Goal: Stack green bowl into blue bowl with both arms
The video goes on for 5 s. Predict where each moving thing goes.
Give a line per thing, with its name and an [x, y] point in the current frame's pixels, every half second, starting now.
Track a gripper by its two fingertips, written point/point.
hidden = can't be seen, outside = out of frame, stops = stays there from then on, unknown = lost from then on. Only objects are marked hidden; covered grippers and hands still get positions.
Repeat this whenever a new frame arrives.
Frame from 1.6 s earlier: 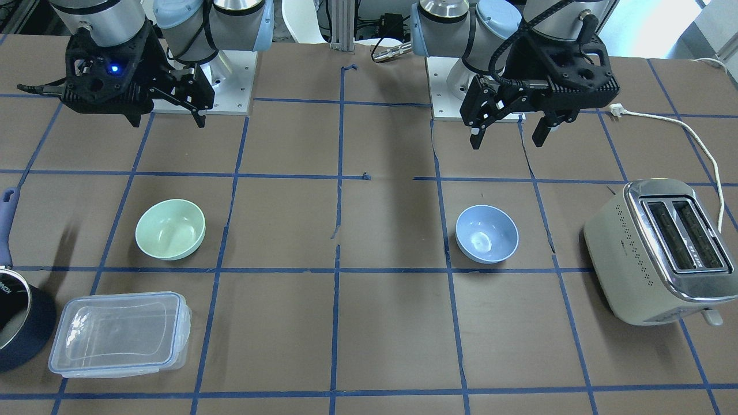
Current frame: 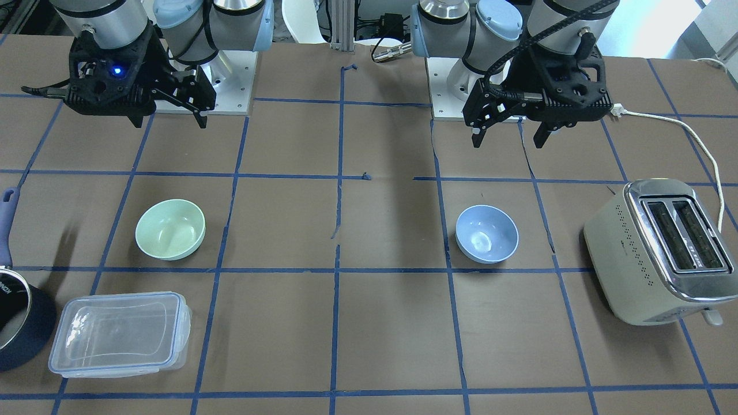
blue bowl: [487, 234] [487, 234] [487, 234] [487, 234] [487, 234] [487, 234] [487, 234] [487, 234] [487, 234] [470, 237] [439, 243]
robot's left gripper: [537, 141]/[480, 143] [535, 142]/[478, 143] [536, 142]/[479, 143] [535, 143]/[478, 144] [543, 145]/[486, 147] [546, 146]/[489, 148] [557, 160]/[501, 159] [571, 219]/[525, 218] [544, 240]/[506, 238] [519, 239]/[505, 239] [486, 245]/[484, 245]
robot's right gripper: [203, 125]/[144, 124] [203, 125]/[144, 124] [203, 125]/[144, 124] [203, 125]/[144, 124] [203, 125]/[144, 124] [203, 125]/[144, 124] [203, 127]/[144, 126] [206, 159]/[151, 158] [213, 204]/[164, 202] [219, 224]/[175, 222] [224, 230]/[180, 228]

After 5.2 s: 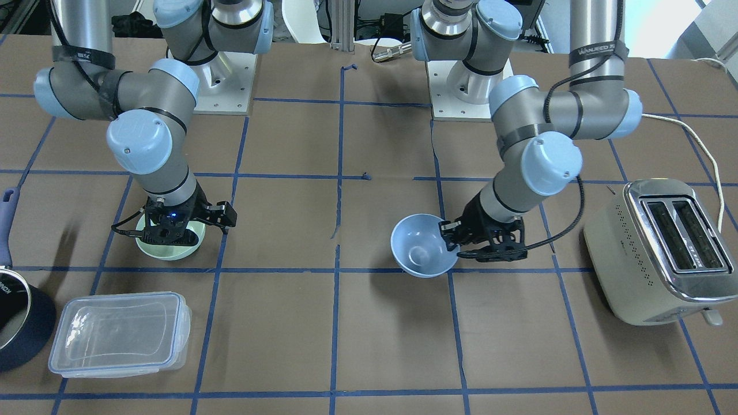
green bowl: [171, 229] [170, 227] [170, 224] [170, 224] [171, 224] [219, 228] [282, 233] [318, 237] [326, 239] [335, 240] [338, 241]
blue bowl: [424, 246] [386, 244] [348, 242] [338, 243] stops
robot's left gripper: [452, 244]/[450, 244] [380, 239]/[378, 239] [367, 235]/[364, 235] [371, 237]/[359, 239] [434, 254]/[392, 254] [515, 215]/[463, 210] [539, 154]/[481, 149] [553, 151]/[495, 152] [547, 146]/[491, 150] stops
robot's right gripper: [225, 230]/[183, 228] [227, 228]/[188, 226] [208, 227]/[204, 227] [198, 227]/[196, 227] [198, 226]/[195, 226] [271, 237]/[269, 236] [336, 247]/[334, 247] [354, 246]/[352, 245] [362, 243]/[360, 242] [369, 247]/[354, 241] [364, 256]/[320, 242]

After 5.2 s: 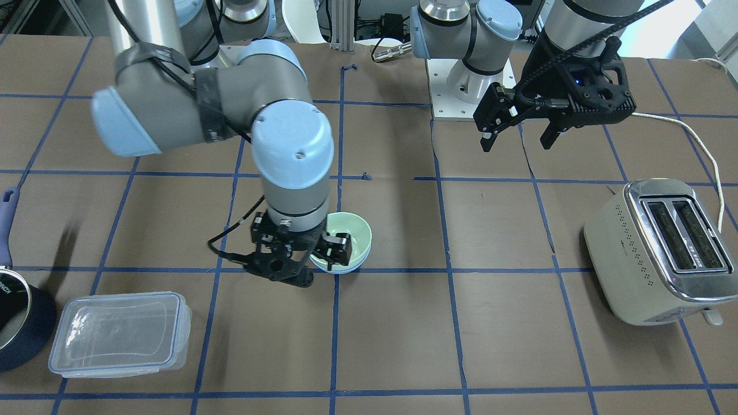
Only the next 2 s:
robot's right gripper: [330, 263]/[280, 251] [245, 246]/[188, 239] [214, 179]/[157, 173] [214, 147]/[157, 141] [223, 142]/[167, 138]

